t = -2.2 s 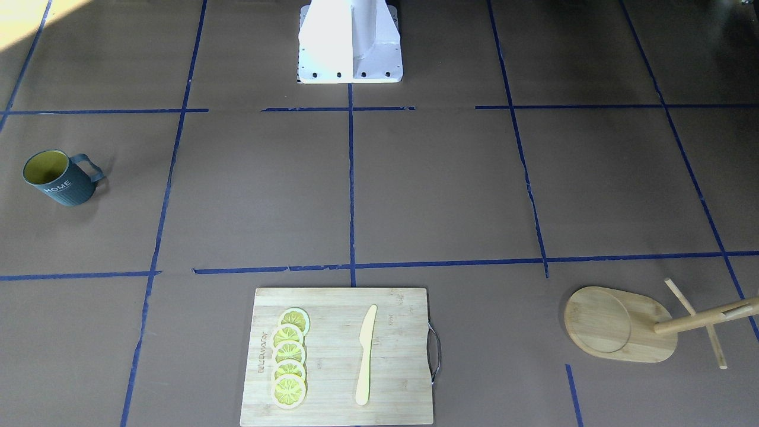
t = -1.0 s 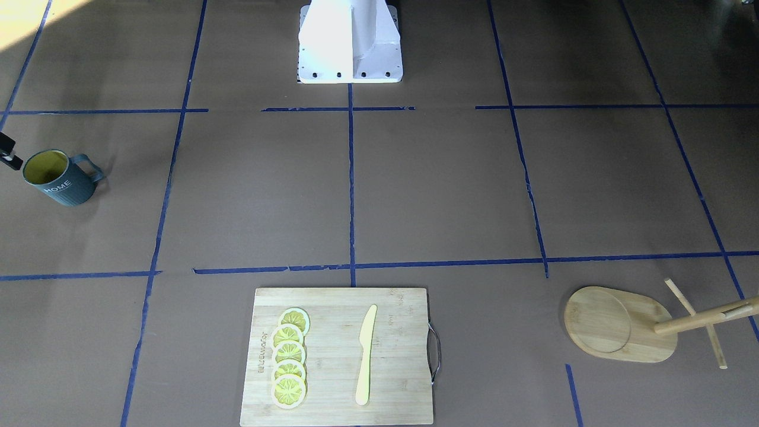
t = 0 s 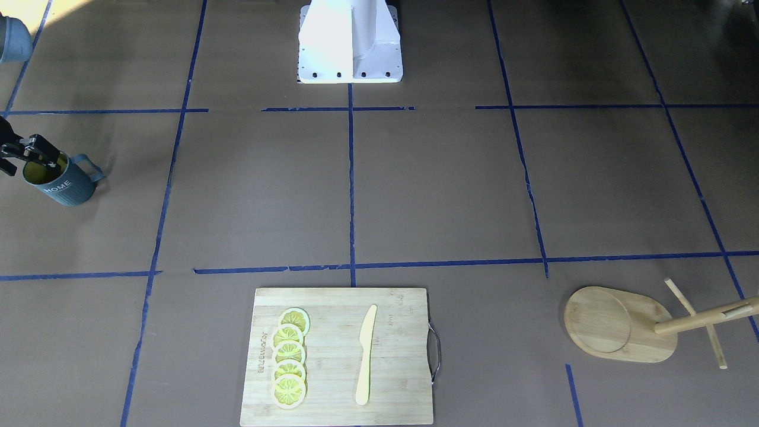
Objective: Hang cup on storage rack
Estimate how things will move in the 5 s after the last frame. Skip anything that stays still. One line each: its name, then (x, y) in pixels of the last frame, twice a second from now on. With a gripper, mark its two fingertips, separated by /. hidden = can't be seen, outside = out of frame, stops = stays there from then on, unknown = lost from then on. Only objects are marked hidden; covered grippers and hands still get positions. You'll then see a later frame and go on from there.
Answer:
blue mug with yellow interior: (62, 178) (78, 175) (97, 172) (193, 180) (288, 181) (359, 178) stops
robot's right gripper: (59, 171)/(18, 172) (65, 177)/(53, 177) (79, 175)/(77, 175) (164, 186)/(162, 186) (284, 178)/(282, 178) (344, 171)/(343, 170) (357, 172)/(336, 167) (359, 167)/(315, 157) (256, 203)/(204, 197) (66, 222)/(7, 229) outside

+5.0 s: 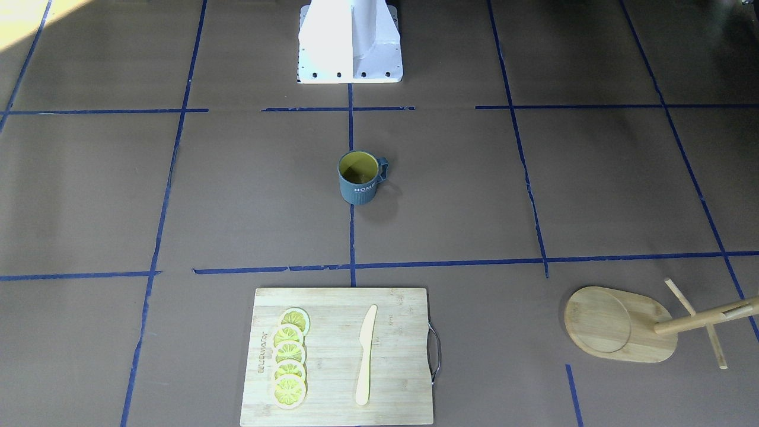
blue mug with yellow interior: (361, 178) (361, 178) (361, 178) (361, 178) (361, 178) (359, 177) (356, 176) (354, 174) (359, 174) (375, 176) (468, 222)
robot's left gripper: outside outside/(740, 159) (655, 195)/(617, 164) (513, 194)/(487, 157) (414, 178)/(394, 145) (389, 171)/(370, 141) (381, 180)/(362, 151) (370, 174)/(363, 163) (361, 161)/(356, 154) (365, 153)/(358, 146) (425, 181)/(424, 177)

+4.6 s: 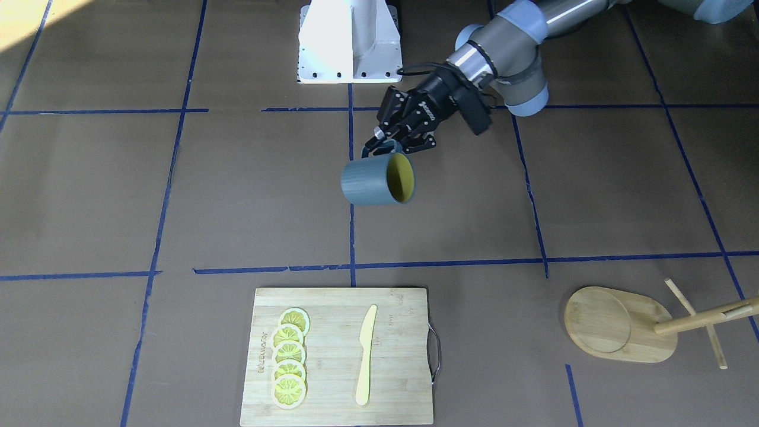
blue mug with yellow interior: (378, 177) (496, 237) (610, 295) (657, 309) (701, 322) (707, 315) (712, 310) (713, 314) (714, 318) stops
robot's left gripper: (374, 158)/(368, 151) (453, 195)/(455, 191) (592, 260)/(605, 261) (674, 293)/(691, 296) (700, 290)/(718, 293) (708, 285)/(725, 287) (711, 280)/(727, 282) (701, 277)/(738, 281) (689, 262)/outside (706, 212)/outside (689, 182)/(736, 161)

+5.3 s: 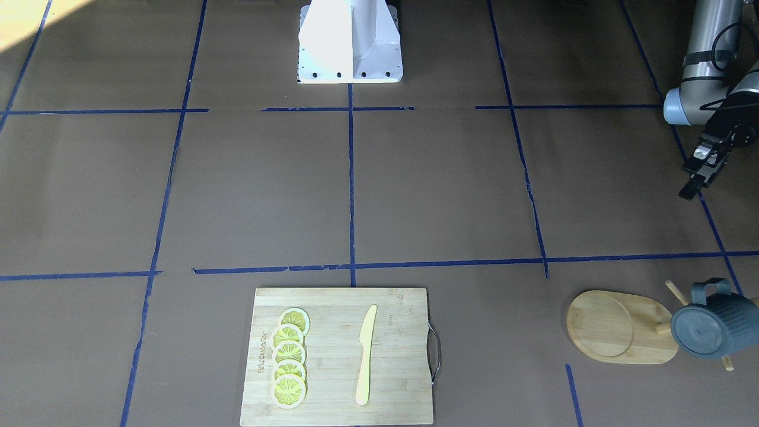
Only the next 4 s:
robot's left gripper: (683, 197)/(686, 173) (727, 216)/(688, 199) outside outside outside outside outside outside outside

